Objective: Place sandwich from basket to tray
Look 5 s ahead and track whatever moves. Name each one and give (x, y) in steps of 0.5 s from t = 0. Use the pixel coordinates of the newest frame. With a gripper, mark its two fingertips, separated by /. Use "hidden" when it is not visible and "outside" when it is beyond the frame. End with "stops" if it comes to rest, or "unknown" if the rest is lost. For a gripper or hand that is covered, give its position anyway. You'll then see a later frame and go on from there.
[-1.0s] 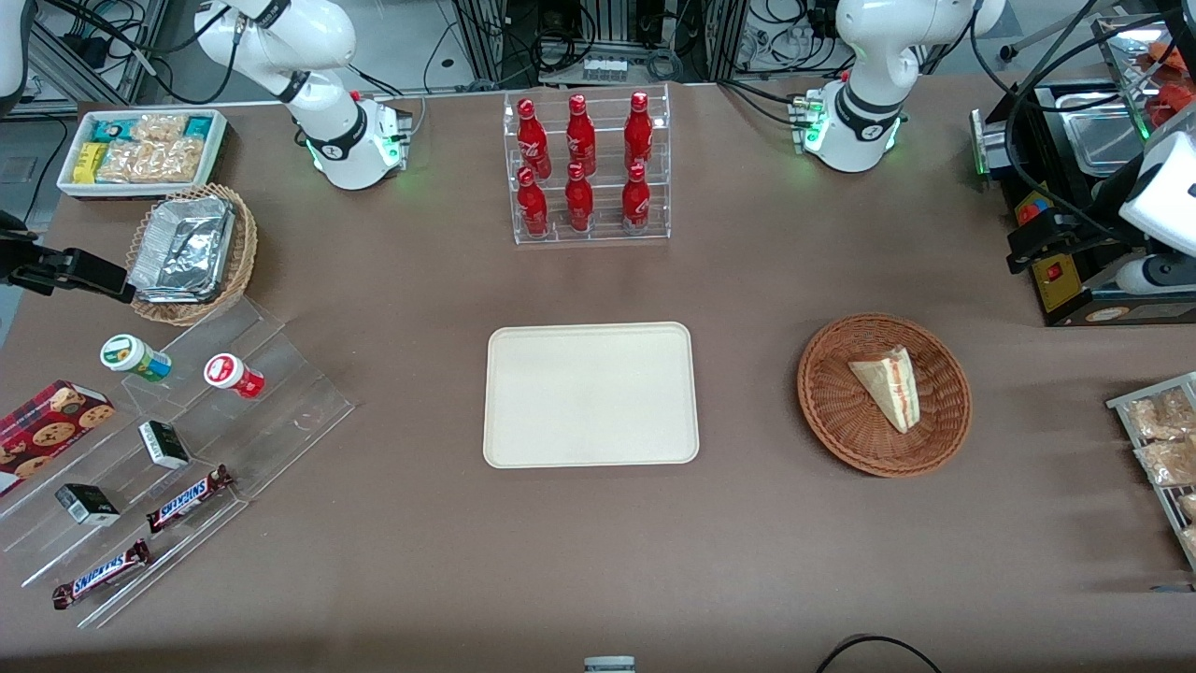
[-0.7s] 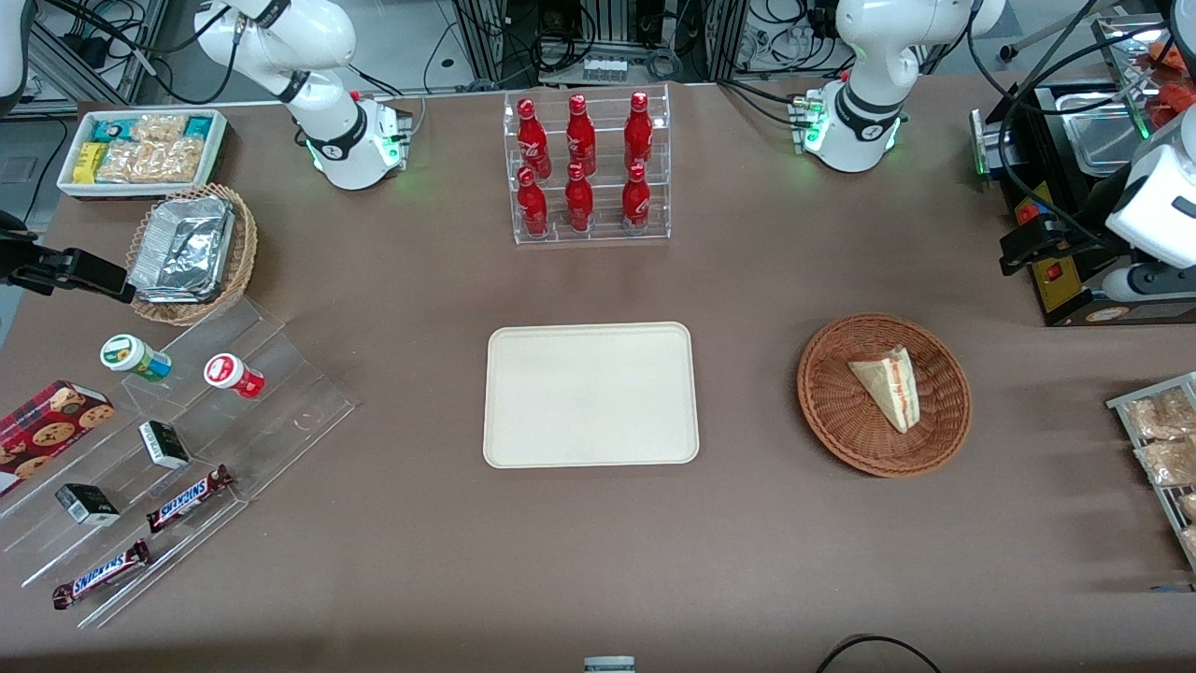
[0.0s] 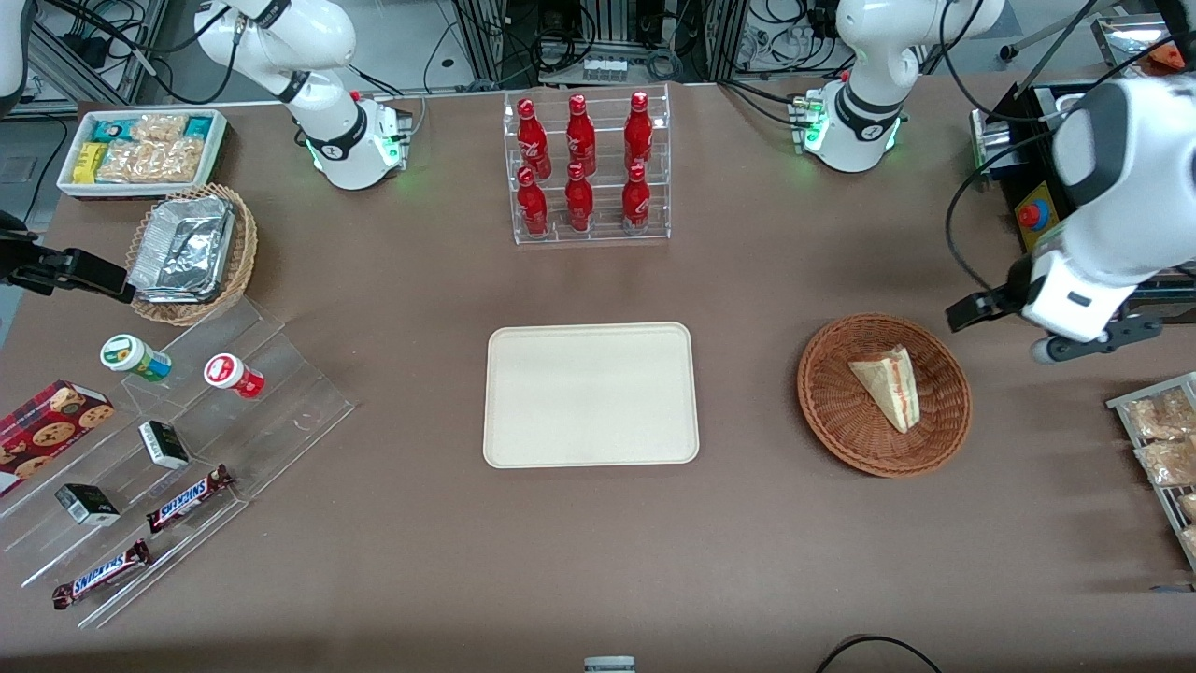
wrapped triangular sandwich: (890, 387) (890, 387) (890, 387) (890, 387) (890, 387) (884, 391) (842, 395) (782, 397) (716, 399) (650, 401) (629, 401)
gripper: (957, 323)/(1017, 308) (911, 354)/(960, 331) (890, 370)/(934, 347) (876, 378)/(917, 354) (872, 371)/(891, 360) (874, 371)/(884, 365) (849, 366)/(860, 363) (741, 353)/(752, 352) (654, 357)/(665, 357) (625, 371)/(636, 371) (629, 377)/(639, 377)

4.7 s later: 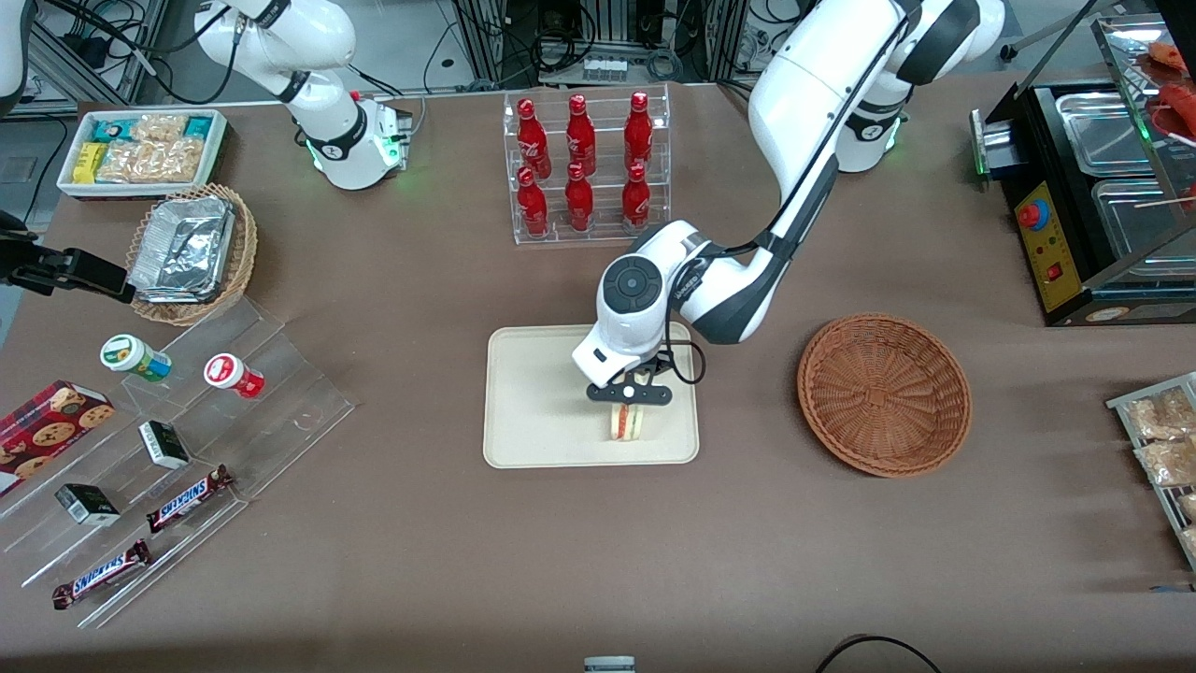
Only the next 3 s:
gripper: (626, 375)/(636, 375) (629, 377)/(640, 377) (617, 377)/(651, 377) (605, 380)/(655, 380) (610, 368)/(664, 366) (682, 370)/(743, 359) (829, 383)/(894, 369)

